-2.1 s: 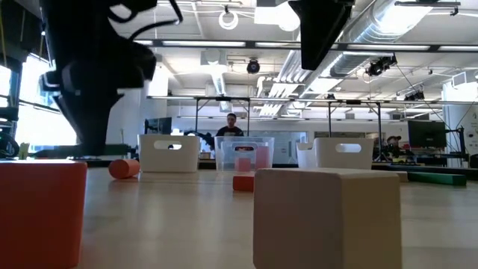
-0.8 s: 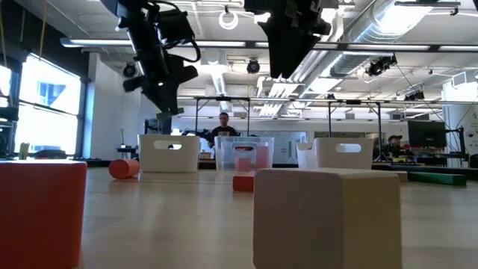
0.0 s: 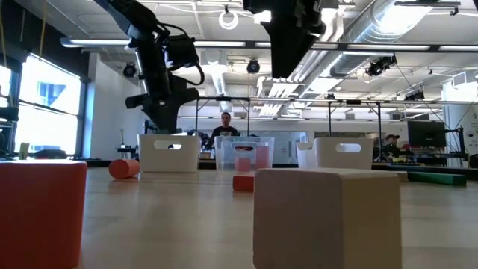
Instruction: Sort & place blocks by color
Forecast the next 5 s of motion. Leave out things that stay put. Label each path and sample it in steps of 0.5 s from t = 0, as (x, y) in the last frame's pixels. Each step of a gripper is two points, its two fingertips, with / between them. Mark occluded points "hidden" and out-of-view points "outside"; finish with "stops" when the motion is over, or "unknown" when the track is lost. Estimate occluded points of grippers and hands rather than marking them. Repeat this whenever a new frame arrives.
robot's left gripper: (166, 133)/(172, 133) (164, 132)/(173, 133) (184, 120)/(194, 117) (189, 101)/(199, 97) (179, 80)/(188, 73) (162, 63)/(168, 52) (134, 38)/(133, 19) (97, 15)/outside (86, 9)/outside stops
robot's right gripper: (276, 78)/(284, 78) (276, 78)/(283, 78) (279, 79)/(285, 79) (274, 77)/(281, 78) (282, 66)/(288, 71) (308, 51)/(307, 60) (315, 41)/(306, 54) (291, 77)/(262, 78) (272, 151)/(243, 143) (259, 168)/(231, 161) (267, 193)/(237, 184)

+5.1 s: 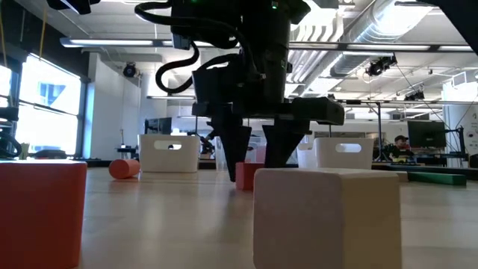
red rectangular block: (250, 176) (244, 165) (238, 153) (237, 137) (239, 119) (240, 119) (239, 139) (238, 161) stops
robot's left gripper: (87, 11)/outside (95, 16)/outside (117, 23)/(111, 2) (125, 34)/(123, 24) (135, 47)/(136, 44) (138, 50)/(140, 48) (143, 55)/(145, 54) (150, 64)/(153, 65) (151, 69)/(154, 72) (141, 74)/(150, 75) (117, 80)/(132, 79)
robot's right gripper: (268, 195)/(239, 186) (264, 195)/(259, 194) (245, 175)/(241, 174) (227, 137)/(225, 136) (228, 117)/(228, 116) (231, 122)/(232, 122) (236, 134)/(236, 134) (239, 139)/(241, 136) (247, 123)/(249, 121) (253, 96)/(257, 94) (265, 95)/(268, 94)

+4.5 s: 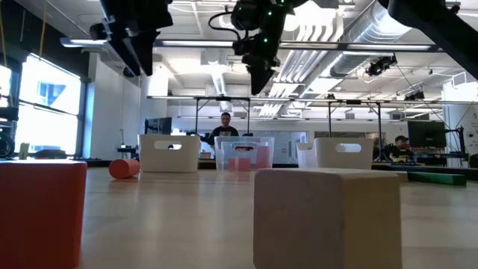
red cylinder block: (124, 168) (124, 168) (124, 168) (124, 168) (124, 168) (124, 168) (124, 168) (124, 169) (122, 169) (125, 167) (143, 151)
robot's left gripper: (141, 74)/(150, 75) (117, 80)/(132, 79) (112, 78)/(130, 77) (105, 84)/(127, 84) (112, 119)/(135, 121) (118, 137)/(141, 140) (113, 146)/(135, 151) (114, 161)/(135, 166) (109, 175)/(128, 182) (121, 172)/(127, 176) (146, 157)/(149, 159)
robot's right gripper: (253, 96)/(257, 94) (265, 95)/(268, 94) (279, 97)/(283, 96) (277, 96)/(280, 95) (272, 93)/(275, 93) (269, 91)/(272, 91) (268, 91)/(271, 90) (266, 90)/(269, 90) (265, 90)/(269, 90) (265, 90)/(268, 90) (257, 86)/(259, 89)

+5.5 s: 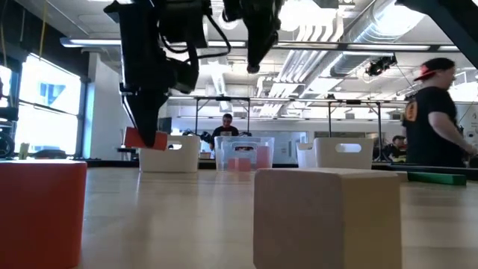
red cylinder block: (146, 139) (134, 76) (104, 10) hidden hidden hidden hidden hidden hidden hidden hidden
robot's left gripper: (148, 146)/(149, 146) (143, 90)/(142, 84) (120, 26)/(113, 12) outside outside outside outside outside outside outside (172, 31)/(166, 18)
robot's right gripper: (251, 65)/(253, 69) (251, 39)/(253, 45) outside/(239, 9) outside outside outside outside outside outside outside (227, 34)/(232, 39)

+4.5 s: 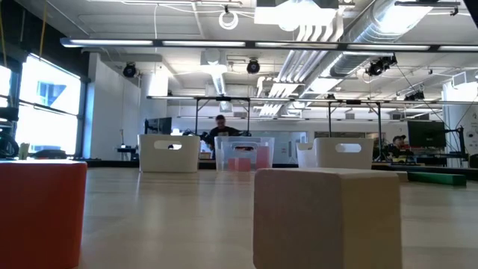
red cylinder block: hidden hidden (250, 86) (253, 128) (258, 158) (261, 159) (261, 159) (261, 159) (261, 159) (261, 159) hidden
natural wood cube: (327, 221) (327, 221) (327, 221) (327, 221) (327, 221) (327, 221) (327, 221) (327, 221) (327, 221) (327, 221) (317, 219)
robot's left gripper: outside (170, 34)/(165, 23) (163, 49)/(161, 42) (162, 49)/(160, 43) (162, 49)/(161, 42) (162, 49)/(161, 42) (154, 49)/(152, 42) (133, 38)/(125, 25) (127, 42)/(120, 30) stops
robot's right gripper: outside (228, 38)/(233, 42) (248, 80)/(253, 81) (249, 120)/(253, 122) (254, 128)/(260, 128) (249, 105)/(256, 110) (255, 75)/(259, 84) (282, 25)/(279, 48) outside outside (354, 15)/(258, 66)

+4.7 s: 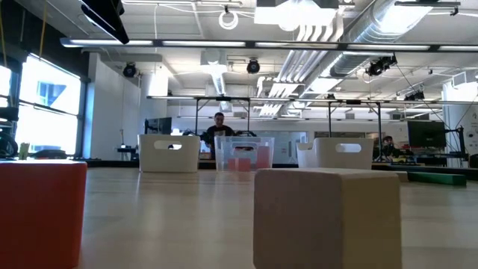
natural wood cube: (327, 221) (310, 218) (293, 214) (274, 201) (254, 144) (250, 107) (259, 99) (298, 109) (327, 127) hidden hidden
robot's left gripper: (128, 42)/(120, 30) (128, 42)/(120, 30) (127, 42)/(121, 30) (127, 42)/(121, 30) (127, 42)/(121, 30) (127, 43)/(121, 30) (127, 43)/(121, 30) (131, 42)/(126, 32) (136, 43)/(134, 35) (135, 43)/(134, 31) (142, 24)/outside
robot's right gripper: outside (388, 111)/(272, 126) (384, 264)/(290, 222) (297, 217)/(274, 204) (262, 152)/(254, 147) (252, 112)/(250, 108) (254, 100)/(254, 97) (315, 119)/(314, 116) (320, 130)/(324, 129) (325, 142)/(334, 140) (313, 127)/(325, 126)

